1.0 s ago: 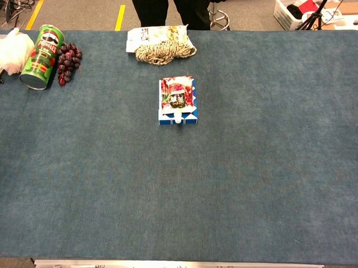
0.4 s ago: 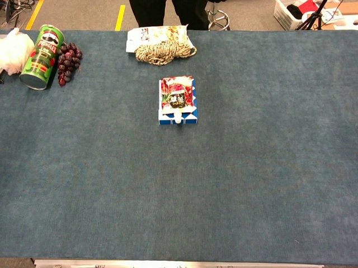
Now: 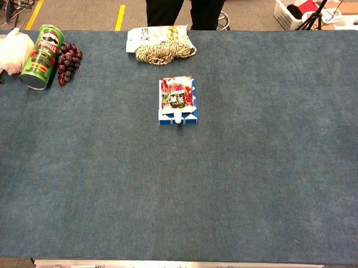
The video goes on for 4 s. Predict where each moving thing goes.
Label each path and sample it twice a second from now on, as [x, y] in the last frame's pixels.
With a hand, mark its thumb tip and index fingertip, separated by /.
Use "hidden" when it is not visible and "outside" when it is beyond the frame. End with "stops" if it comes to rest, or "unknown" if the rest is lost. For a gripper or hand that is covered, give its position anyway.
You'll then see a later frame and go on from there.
left robot hand: outside outside outside outside outside [0, 92]/[15, 58] [0, 89]/[4, 51] [0, 92]/[0, 53] [0, 94]/[2, 54]
right robot hand: outside outside outside outside outside [345, 89]/[283, 53] [316, 126]/[244, 97] [314, 139]/[240, 114] [315, 138]/[242, 113]

